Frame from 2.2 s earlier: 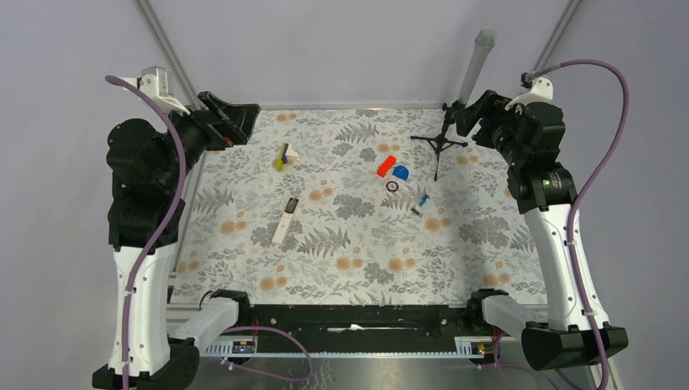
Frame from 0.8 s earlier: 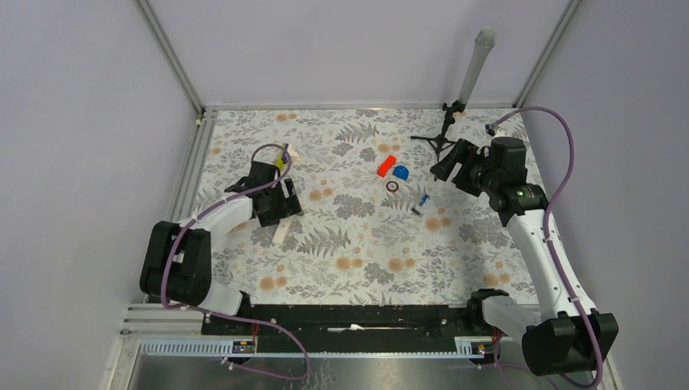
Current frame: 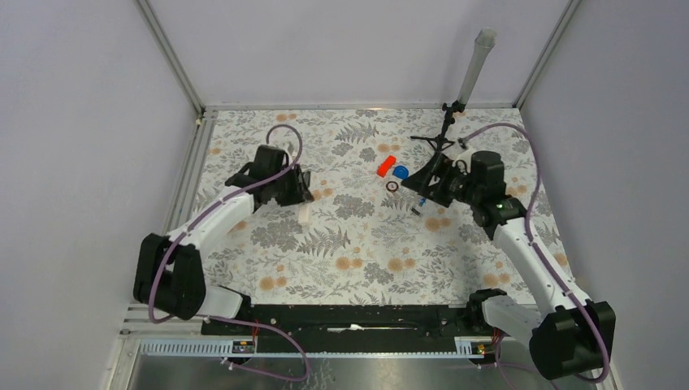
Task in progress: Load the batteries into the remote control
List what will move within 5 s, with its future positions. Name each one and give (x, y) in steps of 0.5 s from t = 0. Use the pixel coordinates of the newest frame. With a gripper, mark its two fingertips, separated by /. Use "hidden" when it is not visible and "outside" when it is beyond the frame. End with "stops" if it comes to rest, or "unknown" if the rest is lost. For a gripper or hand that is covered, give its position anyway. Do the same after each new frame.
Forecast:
white remote control: (305, 198) (337, 157) (340, 146) (339, 144) (338, 159) (337, 181) (335, 186) (335, 187) (336, 188) (337, 189) (329, 174)
white battery cover: hidden (340, 157) (341, 146) (340, 144) (339, 159) (337, 181) (335, 186) (335, 187) (336, 188) (337, 189) (330, 173)
robot's left gripper: (306, 200)/(313, 198) (343, 152)/(345, 151) (344, 147)/(344, 145) (340, 141)/(346, 140) (327, 154)/(332, 169) (330, 170)/(332, 184) (331, 178)/(331, 187) (333, 174)/(333, 181) (333, 178)/(332, 185) (333, 179)/(332, 185) (320, 162)/(321, 170)
robot's right gripper: (402, 182)/(418, 191) (339, 183)/(350, 184) (333, 170)/(336, 169) (332, 175)/(334, 173) (346, 189)/(350, 183) (349, 207)/(350, 200) (347, 211)/(348, 204) (346, 211)/(348, 204) (348, 214)/(349, 207) (349, 215)/(350, 208) (345, 208)/(356, 188)

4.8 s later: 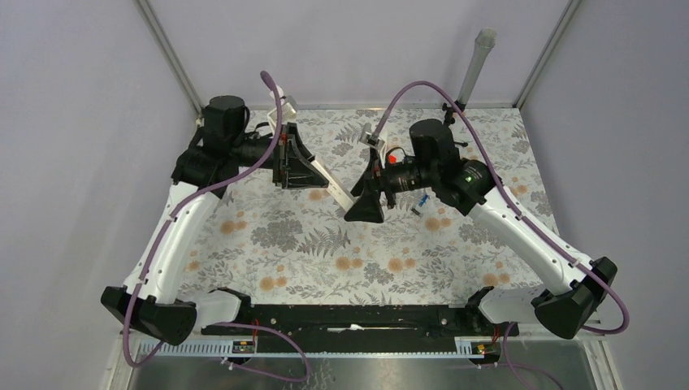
white remote control: (334, 186) (322, 152) (325, 143) (324, 142) (321, 139) (323, 144) (325, 147) (325, 149) (324, 149) (319, 151) (320, 165)
white battery cover: (334, 186) (323, 152) (325, 142) (324, 141) (321, 138) (323, 143) (326, 146) (325, 148) (327, 148) (326, 143) (341, 146)
robot's left gripper: (329, 174)/(329, 181) (315, 145)/(317, 155) (313, 132)/(315, 143) (312, 132)/(313, 145) (309, 129)/(310, 141) (311, 135)/(313, 145) (313, 138)/(315, 148) (312, 141)/(315, 151) (311, 140)/(314, 150) (310, 144)/(313, 154) (312, 161)/(316, 169)
robot's right gripper: (344, 217)/(350, 194) (348, 167)/(356, 166) (346, 140)/(337, 151) (342, 139)/(337, 144) (344, 137)/(335, 146) (346, 143)/(345, 152) (351, 148)/(352, 153) (351, 148)/(355, 156) (353, 149)/(354, 152) (359, 145)/(359, 145) (376, 142)/(376, 142)

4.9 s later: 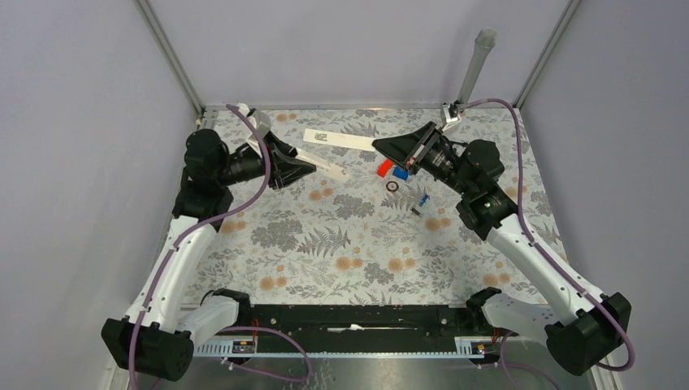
white remote control: (321, 164) (315, 172) (314, 176) (321, 182) (322, 187) (323, 180) (326, 158) (324, 164) (324, 163) (319, 165) (305, 166)
white battery cover: (340, 140) (352, 190) (360, 220) (363, 226) stops
robot's left gripper: (312, 157)/(316, 165) (307, 172)/(312, 179) (303, 170)/(308, 177) (314, 175)/(316, 182) (322, 182)/(321, 191) (324, 176)/(323, 183) (325, 151)/(332, 146) (328, 152)/(331, 146) (326, 156)/(330, 149) (320, 157)/(324, 153) (295, 154)/(300, 152)
robot's right gripper: (374, 141)/(374, 141) (374, 184)/(374, 184) (381, 219)/(389, 224) (359, 198)/(376, 192) (339, 206)/(344, 187) (335, 206)/(336, 198) (333, 178)/(339, 172) (327, 182)/(335, 176) (330, 179)/(338, 174) (323, 188)/(345, 175) (396, 182)/(413, 183)

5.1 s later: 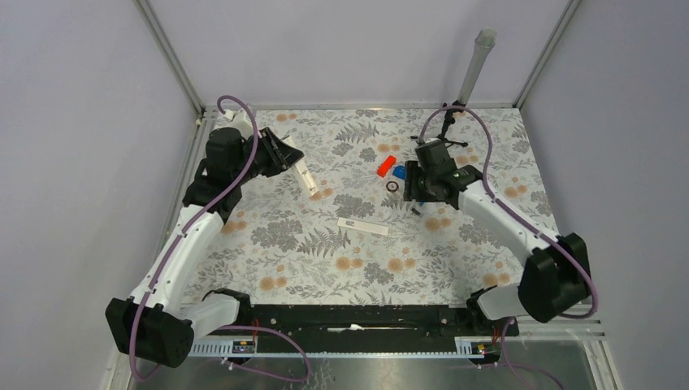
white remote control: (301, 166) (303, 167) (303, 167) (303, 167) (303, 168) (307, 167) (315, 163) (326, 166) (332, 162) stops
blue battery: (423, 199) hidden (423, 199) (424, 200) (425, 200) (419, 191) (406, 167) (363, 164) (341, 174) stops
robot's left gripper: (296, 155)/(301, 153) (298, 156)/(303, 154) (298, 156)/(303, 154) (298, 156)/(304, 154) (299, 156)/(304, 154) (310, 152)/(314, 154) (317, 148)/(319, 150) (329, 156)/(331, 154) (336, 151)/(337, 149) stops
robot's right gripper: (405, 195)/(421, 196) (413, 209)/(428, 209) (416, 200)/(429, 204) (425, 197)/(430, 199) (427, 198)/(429, 199) (424, 191)/(426, 192) (408, 157)/(410, 157) (361, 152)/(363, 152) (337, 165)/(339, 164) stops

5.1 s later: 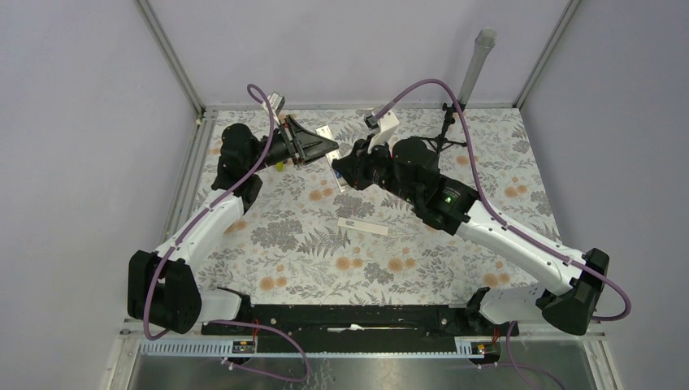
white remote control: (333, 159) (334, 158) (334, 158) (334, 158) (334, 158) (335, 155) (336, 152) (335, 150) stops
robot's left gripper: (337, 146)/(338, 144) (338, 145)/(338, 142) (338, 145)/(338, 142) (338, 145)/(339, 142) (338, 145)/(338, 142) (338, 143)/(338, 140) (337, 138)/(337, 135) (336, 137)/(337, 134) (335, 131)/(335, 129) stops
robot's right gripper: (334, 163)/(336, 161) (335, 163)/(337, 161) (335, 163)/(338, 162) (333, 164)/(338, 161) (330, 165)/(344, 159) (330, 142)/(360, 142) (332, 159)/(354, 173) (329, 152)/(346, 168) (339, 145)/(351, 162) (336, 148)/(344, 162) (333, 152)/(339, 162)

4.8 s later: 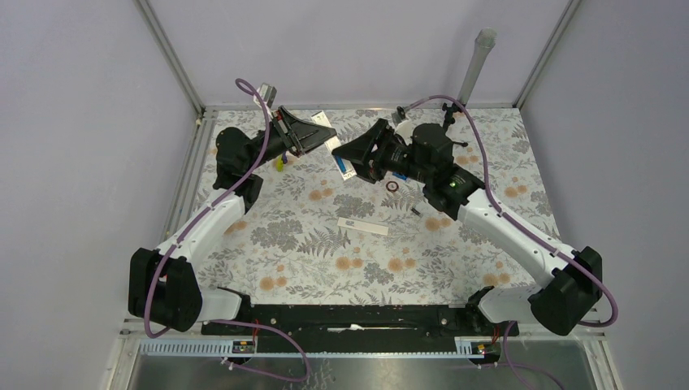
white remote control: (334, 145) (334, 145) (331, 145) (316, 153) (309, 157) (308, 157) (308, 159) (313, 170) (339, 193) (341, 189) (342, 189)
blue battery: (340, 164) (340, 164) (337, 163) (321, 169) (314, 173) (313, 173) (313, 174) (318, 185) (341, 206) (343, 202) (344, 201)
black battery: (416, 211) (416, 211) (416, 211) (416, 211) (416, 211) (416, 211) (415, 211) (403, 206) (357, 200) (352, 201) (349, 204)
robot's left gripper: (335, 131)/(335, 129) (335, 131)/(335, 129) (334, 130)/(334, 127) (313, 139)/(315, 136) (308, 146)/(310, 144) (307, 145)/(309, 142) (307, 144)/(309, 142) (311, 159)/(314, 157) (340, 184)/(342, 181) (342, 179)/(344, 176) (343, 178)/(345, 175)
robot's right gripper: (333, 151)/(340, 163) (334, 152)/(339, 162) (332, 149)/(345, 161) (362, 153)/(386, 155) (396, 211)/(421, 200) (410, 218)/(428, 210) (411, 214)/(415, 213) (407, 204)/(407, 203) (356, 199)/(356, 199) (352, 200)/(353, 200) (350, 204)/(351, 204)

